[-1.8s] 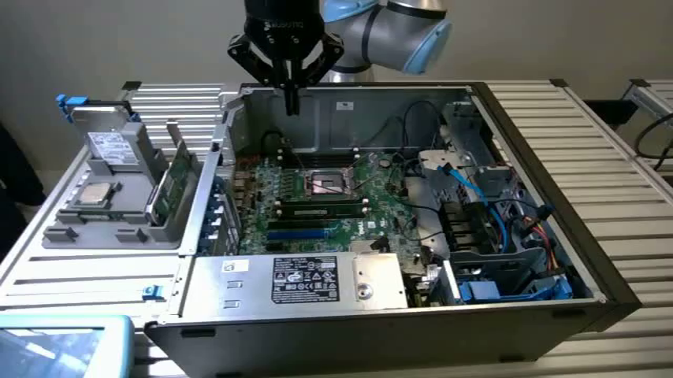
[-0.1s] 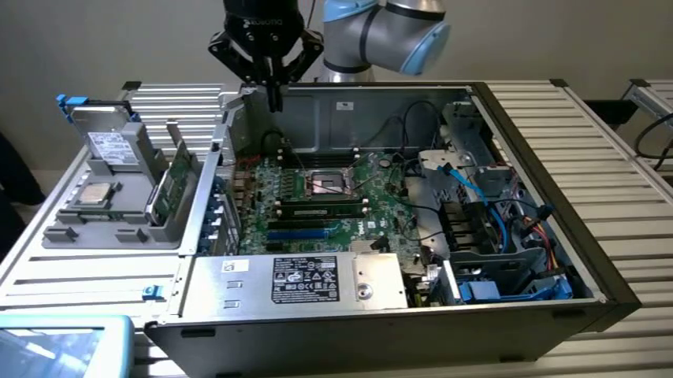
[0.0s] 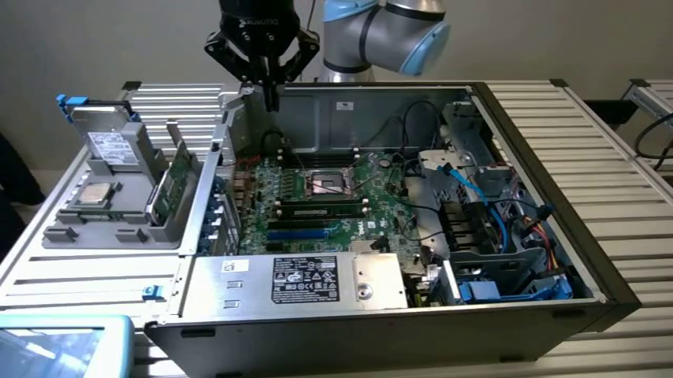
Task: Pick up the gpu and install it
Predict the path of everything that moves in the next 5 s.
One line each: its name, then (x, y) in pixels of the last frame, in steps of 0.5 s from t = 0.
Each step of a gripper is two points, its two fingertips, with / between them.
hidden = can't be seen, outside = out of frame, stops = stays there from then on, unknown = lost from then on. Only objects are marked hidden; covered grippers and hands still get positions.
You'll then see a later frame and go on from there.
gripper: (274, 106)/(273, 106) (257, 105)/(256, 105) (240, 104)/(239, 104) (223, 103)/(222, 103) (207, 102)/(205, 102) (190, 102)/(188, 102) (173, 102)/(172, 102) (157, 103)/(155, 103) (149, 105)/(147, 105) (148, 109)/(146, 109) (146, 110)/(144, 110)

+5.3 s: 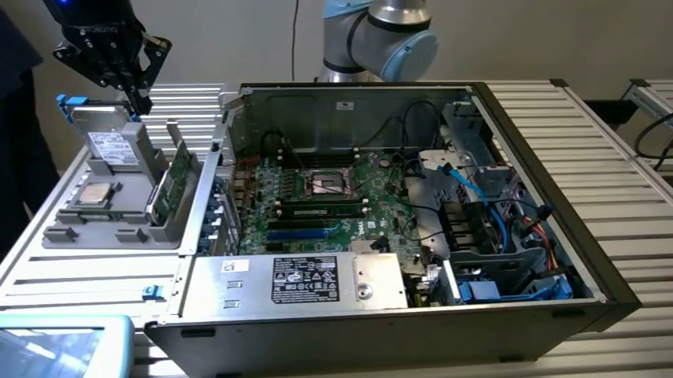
gripper: (146, 110)/(144, 110) (146, 110)/(144, 110) (146, 110)/(143, 111) (155, 110)/(134, 111) (152, 114)/(127, 115) (149, 120)/(124, 120) (152, 125)/(127, 126) (152, 131)/(128, 131) (152, 136)/(128, 136) (154, 141)/(130, 141) (156, 146)/(133, 146)

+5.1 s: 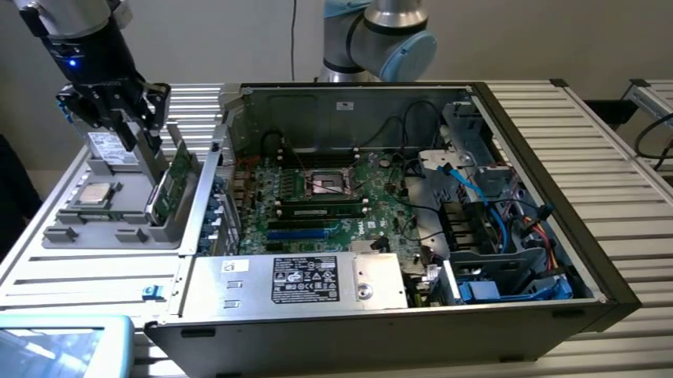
gripper: (157, 147)/(133, 147) (159, 151)/(136, 151) (160, 157)/(137, 157) (161, 163)/(139, 163) (164, 167)/(142, 167) (168, 171)/(146, 171) (170, 175)/(148, 175) (172, 178)/(151, 178) (174, 181)/(153, 181) (176, 183)/(155, 183) (179, 186)/(158, 185)

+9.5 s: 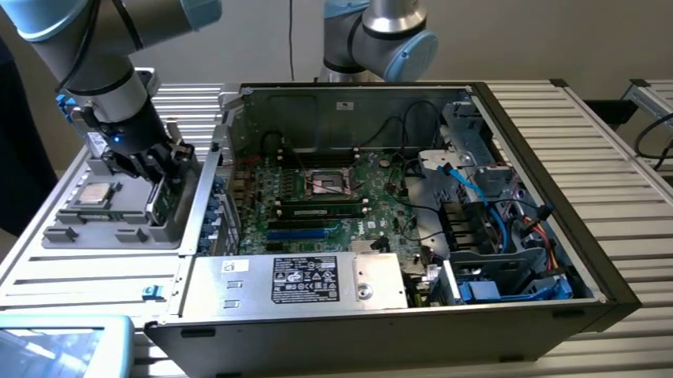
green graphics card: (169, 183) (164, 175) (159, 166) (153, 158) (147, 148) (140, 136) (140, 124) (140, 113) (141, 101) (147, 94) (159, 94)
gripper: (178, 189)/(166, 189) (173, 180)/(161, 180) (168, 170)/(156, 170) (163, 159)/(150, 159) (158, 148)/(145, 148) (152, 136)/(138, 136) (146, 123)/(132, 123) (148, 110)/(133, 110) (150, 96)/(135, 96) (159, 91)/(143, 90) (170, 91)/(154, 90)

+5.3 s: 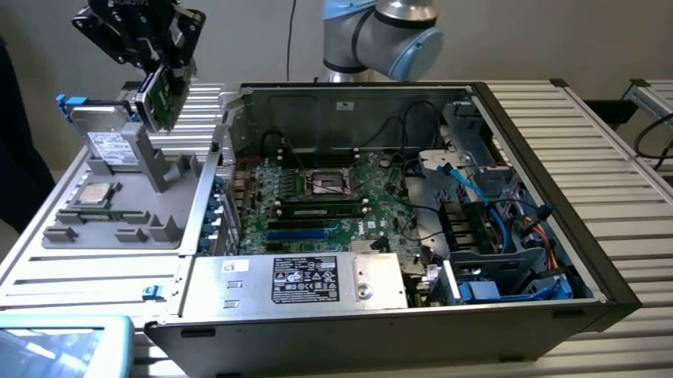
green graphics card: (166, 94) (181, 94) (197, 93) (212, 93) (229, 92) (249, 91) (266, 91) (284, 92) (303, 93) (322, 96) (342, 97)
gripper: (178, 90)/(162, 90) (193, 90)/(178, 89) (207, 89)/(192, 88) (222, 88)/(207, 88) (239, 88)/(224, 87) (257, 88)/(242, 87) (275, 88)/(259, 87) (293, 87)/(278, 86) (311, 88)/(295, 87) (328, 91)/(312, 90) (346, 92)/(330, 91)

